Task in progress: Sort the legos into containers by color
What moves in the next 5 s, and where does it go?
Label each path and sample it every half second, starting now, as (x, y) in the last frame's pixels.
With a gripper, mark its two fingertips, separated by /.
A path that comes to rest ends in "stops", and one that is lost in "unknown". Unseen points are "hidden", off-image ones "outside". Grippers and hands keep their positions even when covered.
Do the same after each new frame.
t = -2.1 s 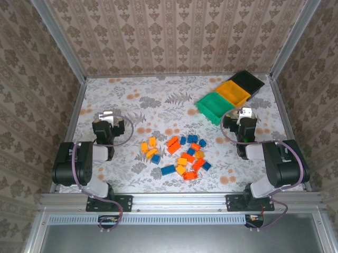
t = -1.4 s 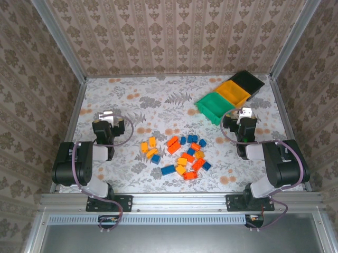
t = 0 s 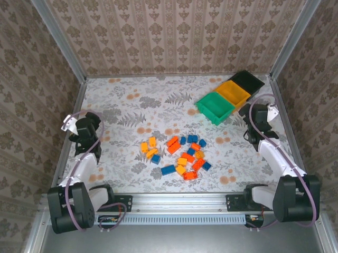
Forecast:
black, yellow and green three-bin container: (231, 95) (231, 95) (231, 95) (227, 95) (216, 95) (202, 95) (185, 97) stops
robot's left gripper: (75, 130)/(87, 114) (89, 123)/(100, 108) (93, 111)/(103, 98) (100, 112)/(111, 100) (108, 112)/(120, 102) (114, 111)/(126, 102) (117, 115)/(130, 106) (115, 115)/(128, 106) (116, 118)/(128, 108) (116, 117)/(128, 107) (119, 117)/(131, 108)
robot's right gripper: (248, 109)/(261, 123) (232, 106)/(245, 119) (223, 113)/(233, 122) (224, 115)/(230, 118) (224, 116)/(227, 117) (218, 114)/(221, 114) (203, 109)/(211, 108) (187, 100)/(198, 106) (185, 103)/(193, 112) (186, 100)/(192, 110) (192, 102)/(195, 105)

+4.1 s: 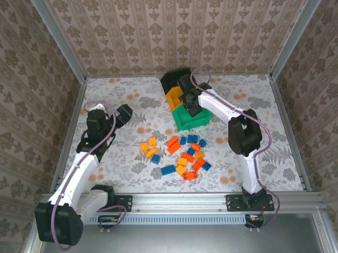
black, yellow and green three-bin container: (185, 97) (184, 97) (183, 100) (180, 106) (177, 113) stops
robot's left gripper: (116, 117)/(128, 108) (116, 117)/(128, 107) (120, 118)/(132, 109) (123, 118)/(135, 110) (124, 119)/(136, 111) (121, 120)/(135, 112) (103, 123)/(118, 114) (111, 129)/(123, 119) (114, 131)/(127, 121) (117, 132)/(130, 122) (118, 131)/(131, 122)
robot's right gripper: (185, 101)/(193, 112) (186, 101)/(192, 109) (194, 101)/(197, 103) (191, 107)/(195, 108) (186, 113)/(190, 113) (186, 108)/(197, 108) (202, 142)/(214, 142) (201, 153)/(213, 153) (193, 153)/(204, 151) (195, 151)/(205, 150) (196, 155)/(207, 153)

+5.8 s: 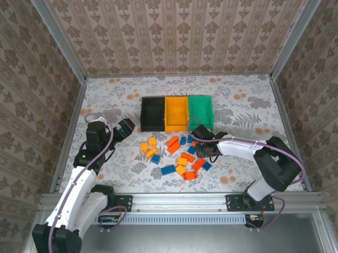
yellow lego brick: (144, 147) (144, 147) (144, 147) hidden hidden hidden hidden (196, 119) stops
robot's left gripper: (119, 131)/(131, 122) (121, 133)/(135, 125) (125, 138)/(140, 131) (138, 148)/(152, 145) (138, 148)/(148, 146) (141, 144)/(146, 144) (186, 112)/(191, 112) (192, 107)/(205, 107) (174, 119)/(190, 121) (156, 134)/(173, 135) (149, 135)/(166, 135)
robot's right gripper: (201, 152)/(207, 151) (200, 133)/(206, 133) (195, 108)/(203, 109) (191, 110)/(203, 110) (192, 116)/(203, 117) (195, 116)/(207, 117) (213, 130)/(225, 133) (212, 131)/(224, 135) (205, 146)/(217, 147) (201, 139)/(212, 140) (205, 137)/(212, 139)

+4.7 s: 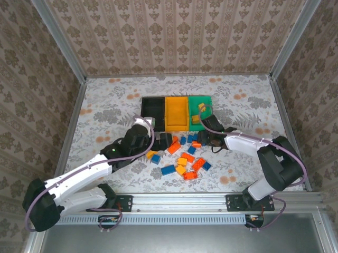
small blue lego: (203, 142) (206, 144) hidden hidden hidden (175, 114) (175, 114) (175, 114) (175, 114) hidden hidden
square blue lego: (155, 159) (155, 159) (155, 159) (155, 159) (155, 159) (155, 159) (155, 159) hidden hidden hidden (177, 119)
robot's left gripper: (153, 135)/(170, 136) (148, 135)/(165, 135) (146, 136)/(163, 135) (141, 138)/(158, 137) (137, 144)/(154, 143) (143, 149)/(159, 149) (153, 152)/(167, 156) (153, 156)/(164, 160) (155, 159)/(162, 162) (169, 119)/(176, 121) (172, 110)/(180, 111)
robot's right gripper: (201, 138)/(211, 139) (205, 138)/(214, 139) (205, 140)/(210, 141) (189, 123)/(193, 123) (173, 111)/(179, 111) (177, 114)/(188, 113) (193, 129)/(205, 130) (196, 126)/(208, 127) (199, 125)/(211, 127) (203, 129)/(214, 131) (203, 132)/(214, 134)

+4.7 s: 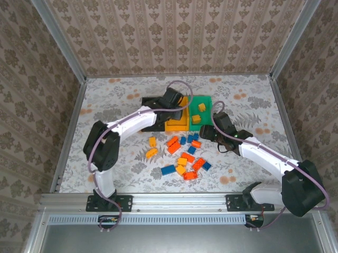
small orange lego: (196, 144) (196, 144) hidden hidden hidden hidden (152, 121) (153, 120) (154, 121) (152, 123) hidden
robot's left gripper: (171, 111)/(178, 112) (171, 108)/(186, 110) (163, 121)/(181, 125) (147, 136)/(165, 138) (143, 138)/(161, 140) (134, 147)/(153, 147) (132, 150)/(151, 150) (141, 151)/(157, 153) (149, 151)/(156, 153) (162, 142)/(165, 143) (194, 113)/(197, 114)
robot's right gripper: (203, 131)/(215, 133) (201, 135)/(213, 137) (192, 145)/(205, 145) (193, 143)/(205, 143) (197, 139)/(205, 139) (161, 120)/(169, 118) (147, 113)/(158, 110) (160, 115)/(173, 113) (173, 114)/(186, 114) (196, 117)/(209, 120) (209, 129)/(222, 133)

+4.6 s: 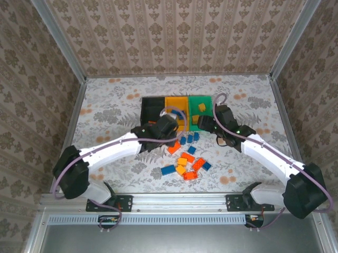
square blue lego: (192, 150) (192, 150) (192, 150) hidden hidden hidden hidden hidden (176, 121) stops
robot's left gripper: (169, 134)/(172, 135) (196, 111)/(200, 112) (193, 109)/(207, 113) (169, 127)/(188, 133) (141, 143)/(160, 145) (139, 144)/(158, 145) (138, 146)/(157, 147) (135, 148)/(154, 149) (138, 148)/(155, 149) (145, 144)/(157, 144) (150, 141)/(155, 141)
robot's right gripper: (201, 120)/(214, 123) (210, 130)/(223, 134) (210, 134)/(223, 137) (193, 150)/(207, 149) (187, 148)/(200, 146) (193, 148)/(200, 147) (180, 125)/(187, 124) (171, 111)/(180, 111) (172, 113)/(185, 112) (182, 122)/(195, 121) (185, 123)/(198, 122)

